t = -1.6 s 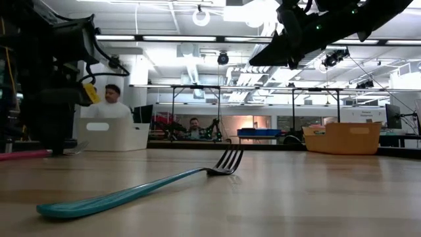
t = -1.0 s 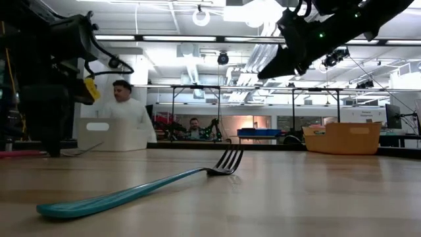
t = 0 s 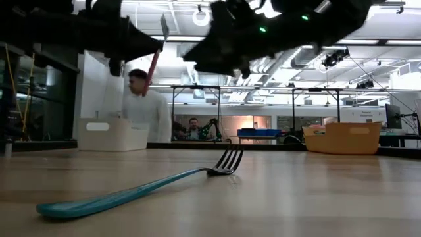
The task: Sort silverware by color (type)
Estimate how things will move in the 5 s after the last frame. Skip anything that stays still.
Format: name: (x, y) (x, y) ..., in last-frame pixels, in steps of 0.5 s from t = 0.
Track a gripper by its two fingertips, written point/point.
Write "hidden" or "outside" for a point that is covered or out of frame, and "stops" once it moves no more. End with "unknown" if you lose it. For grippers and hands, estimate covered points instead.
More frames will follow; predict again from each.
pink-handled fork: (156, 55) (170, 50) (185, 45) (237, 48) (351, 43) hidden hidden hidden hidden hidden hidden
robot's left gripper: (162, 48)/(162, 47) (180, 34)/(180, 33) (182, 35)/(183, 34) (181, 45)/(184, 41) (181, 51)/(184, 47) (181, 53)/(184, 49) (180, 55)/(184, 51) (182, 58)/(185, 54) (184, 64)/(185, 61) stops
robot's right gripper: (186, 60)/(194, 68) (170, 50)/(182, 56) (175, 57)/(178, 59) (221, 57)/(223, 58) (360, 65)/(362, 67) outside outside outside outside outside outside

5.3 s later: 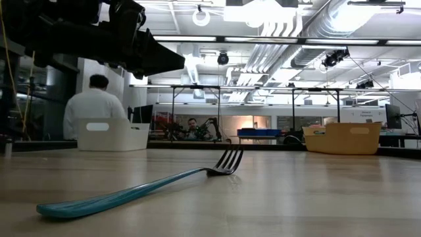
teal-handled fork: (143, 188) (143, 188) (143, 188) (143, 188) (143, 188) (143, 188) (143, 187) (143, 187) (142, 175) (130, 153) (121, 109)
robot's left gripper: (184, 65)/(185, 62) (183, 67)/(184, 63) (183, 67)/(184, 64) (189, 87)/(189, 84) (186, 134)/(185, 126) (187, 144)/(191, 139) (182, 142)/(184, 137) (200, 160)/(206, 157) (197, 176)/(201, 180) (171, 175)/(171, 176) (152, 111)/(152, 111)
robot's right gripper: outside outside outside (420, 76)/(419, 77) (311, 72)/(311, 72) (290, 68)/(290, 68) (287, 66)/(287, 66) stops

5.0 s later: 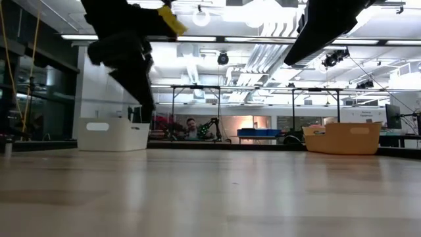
teal-handled fork: (121, 109) (111, 82) (121, 102) hidden hidden hidden hidden hidden hidden hidden hidden
robot's left gripper: (152, 111)/(152, 111) (130, 83)/(130, 83) (135, 98)/(135, 98) (132, 120)/(132, 120) (129, 127)/(129, 127) (122, 130)/(124, 130) (99, 108)/(101, 109) (44, 93)/(36, 88) outside outside outside
robot's right gripper: (286, 64)/(286, 64) (284, 64)/(284, 64) (280, 65)/(280, 65) (280, 66)/(280, 66) (280, 66)/(280, 66) (280, 66)/(280, 66) (271, 65)/(271, 65) (266, 81)/(266, 81) (264, 73)/(264, 73) stops

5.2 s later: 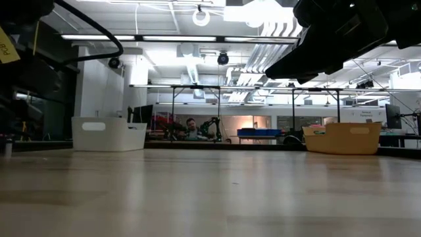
white-handled fork: hidden hidden (5, 142) (60, 132) (136, 103) (185, 76) (205, 68) (222, 61) hidden hidden hidden
robot's left gripper: outside outside outside (93, 106)/(93, 106) (174, 51)/(174, 51) (184, 38)/(184, 38) (188, 32)/(188, 31) (179, 35)/(179, 31) (160, 47)/(160, 44) stops
robot's right gripper: (266, 75)/(266, 75) (266, 75)/(266, 75) (266, 75)/(266, 75) (258, 72)/(258, 73) (207, 83)/(212, 94) (179, 60)/(185, 75) (177, 58)/(177, 60) (222, 60)/(223, 61) (300, 95)/(301, 95) (328, 124)/(329, 123) (330, 135)/(332, 133)

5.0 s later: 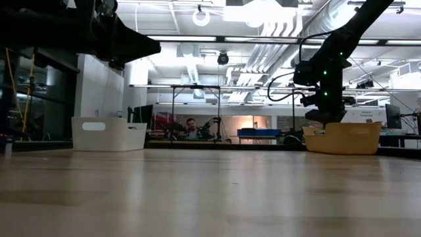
robot's left gripper: (160, 48)/(159, 46) (160, 58)/(160, 57) (164, 63)/(164, 63) (154, 59)/(154, 59) (128, 67)/(128, 67) (115, 64)/(115, 64) (114, 62)/(114, 62) (115, 64)/(115, 64) (115, 63)/(115, 63) (117, 72)/(117, 72) (117, 73)/(117, 73)
robot's right gripper: (330, 135)/(332, 133) (312, 117)/(317, 115) (276, 97)/(276, 97) (290, 92)/(290, 92) (294, 82)/(294, 82) (301, 80)/(301, 80) (311, 78)/(311, 78) (318, 75)/(318, 75) stops

